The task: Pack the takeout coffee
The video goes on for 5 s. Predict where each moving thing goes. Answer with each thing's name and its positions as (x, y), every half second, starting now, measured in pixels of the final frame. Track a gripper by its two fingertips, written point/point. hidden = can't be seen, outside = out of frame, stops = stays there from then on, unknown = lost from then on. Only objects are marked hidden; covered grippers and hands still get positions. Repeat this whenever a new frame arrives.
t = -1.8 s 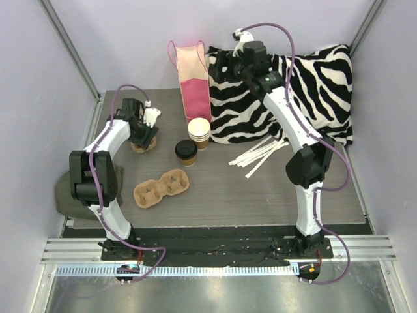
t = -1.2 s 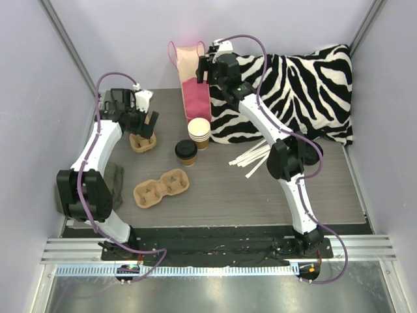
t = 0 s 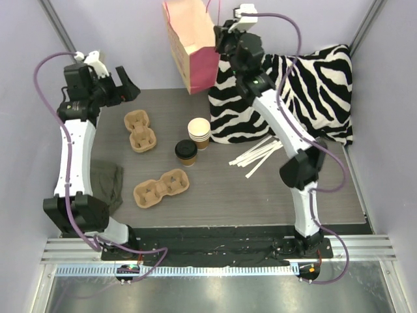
pink and tan paper bag: (192, 44) (228, 71) (240, 106) (246, 130) (247, 145) (236, 157) (225, 169) (219, 169) (221, 168) (224, 168) (224, 170)
robot's left gripper: (117, 95)/(138, 89) (135, 64)/(152, 55) (188, 90)/(201, 82) (208, 122)/(221, 113) (216, 121)/(216, 121) (220, 136)/(220, 136) (221, 138)/(221, 138) (211, 135)/(211, 135) (211, 130)/(211, 130) (213, 136)/(213, 136) (194, 131)/(211, 133)
robot's right gripper: (216, 27)/(216, 27) (270, 40)/(270, 40) (265, 107)/(265, 107) (267, 115)/(267, 115) (262, 121)/(263, 121) (263, 115)/(286, 101) (236, 123)/(244, 109) (227, 139)/(233, 125) (219, 145)/(228, 128) (230, 132)/(230, 132) (231, 129)/(231, 129)

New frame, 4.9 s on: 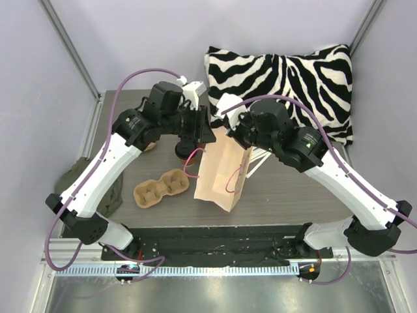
brown cardboard cup carrier: (161, 188) (161, 188) (161, 188) (161, 188) (161, 188) (161, 188) (156, 186) (147, 185) (149, 186) stops
robot's left gripper: (208, 136)/(215, 138) (147, 125)/(164, 129) (156, 137)/(156, 156) (134, 179)/(143, 187) (148, 168)/(154, 181) (160, 163)/(167, 174) (160, 174)/(160, 174) (141, 173)/(142, 173) (133, 159)/(149, 163) (147, 139)/(150, 151) (156, 159)/(155, 170)
robot's right gripper: (230, 129)/(230, 129) (233, 130)/(233, 130) (233, 134)/(233, 134) (233, 136)/(233, 136) stops

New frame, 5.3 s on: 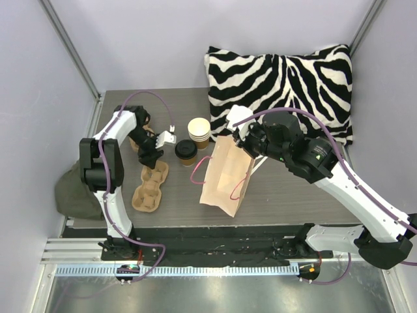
pink and tan paper bag: (227, 175) (227, 174) (227, 173) (227, 174) (225, 175) (225, 174) (222, 174) (221, 172) (220, 177) (220, 186) (218, 190)
brown cardboard cup carrier: (150, 186) (150, 186) (159, 187) (165, 149) (170, 110) (194, 117) (213, 139) (217, 158) (220, 173) (218, 188) (216, 194)
robot's left gripper: (156, 160)/(155, 169) (156, 161)/(155, 167) (156, 165)/(156, 165) (149, 116)/(149, 116) (139, 99)/(139, 99) (171, 97)/(171, 97) (188, 118)/(188, 118) (205, 145)/(205, 145) (217, 164)/(217, 164) (219, 175)/(218, 175) (216, 184)/(216, 184)
robot's right gripper: (236, 138)/(236, 138) (236, 138)/(236, 138) (235, 138)/(235, 138) (236, 140)/(236, 140) (241, 141)/(241, 141) (241, 139)/(241, 139) (241, 139)/(241, 139) (235, 134)/(235, 134) (230, 140)/(230, 140) (225, 148)/(225, 148) (223, 153)/(223, 152)

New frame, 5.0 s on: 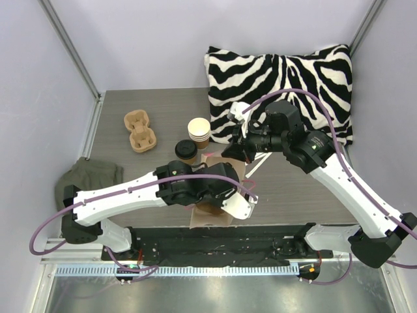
pink and tan paper bag: (218, 190) (214, 188) (213, 186) (210, 194) (205, 203) (205, 196) (206, 190) (207, 188) (213, 187) (217, 191) (226, 191)
brown cardboard cup carrier: (216, 194) (212, 192) (212, 196) (210, 199) (207, 202) (206, 198) (208, 191) (211, 190) (215, 192) (218, 196) (226, 197)
robot's left gripper: (216, 183)/(216, 183) (213, 175)/(213, 176) (213, 168)/(211, 175) (217, 160)/(213, 178) (217, 159)/(213, 180) (214, 167)/(206, 192) (213, 179)/(198, 200) (213, 181)/(194, 201) (215, 168)/(201, 196) (183, 119)/(195, 149) (166, 125)/(186, 134)
robot's right gripper: (223, 153)/(223, 153) (222, 153)/(222, 153) (218, 155)/(218, 155) (219, 153)/(219, 153) (219, 152)/(219, 152) (220, 151)/(220, 151) (220, 151)/(220, 151) (221, 151)/(221, 151) (225, 151)/(225, 151) (231, 155)/(231, 155) (243, 154)/(243, 154)

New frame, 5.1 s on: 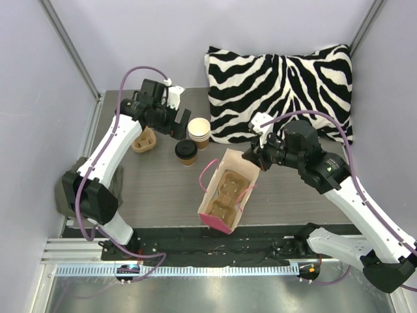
robot's left gripper: (166, 128)/(186, 136) (173, 131)/(193, 138) (174, 137)/(194, 142) (176, 141)/(195, 146) (178, 145)/(195, 149) stops

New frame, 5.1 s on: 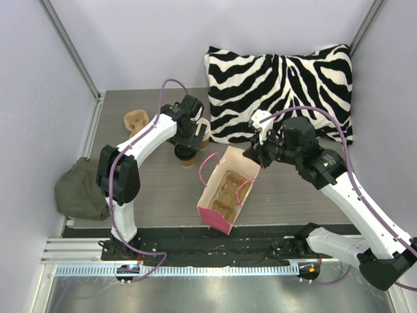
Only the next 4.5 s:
coffee cup with black lid: (186, 154) (186, 154) (186, 155) (175, 170) (169, 182) (167, 181) (166, 181) (165, 181) (164, 180) (164, 170)
robot's left gripper: (176, 144)/(195, 150) (178, 146)/(195, 151) (179, 147)/(195, 152) (166, 159)/(180, 169) (163, 170)/(175, 182) (161, 170)/(172, 184) (160, 169)/(171, 183) (161, 170)/(170, 184) (159, 168)/(169, 181) (162, 149)/(173, 162)

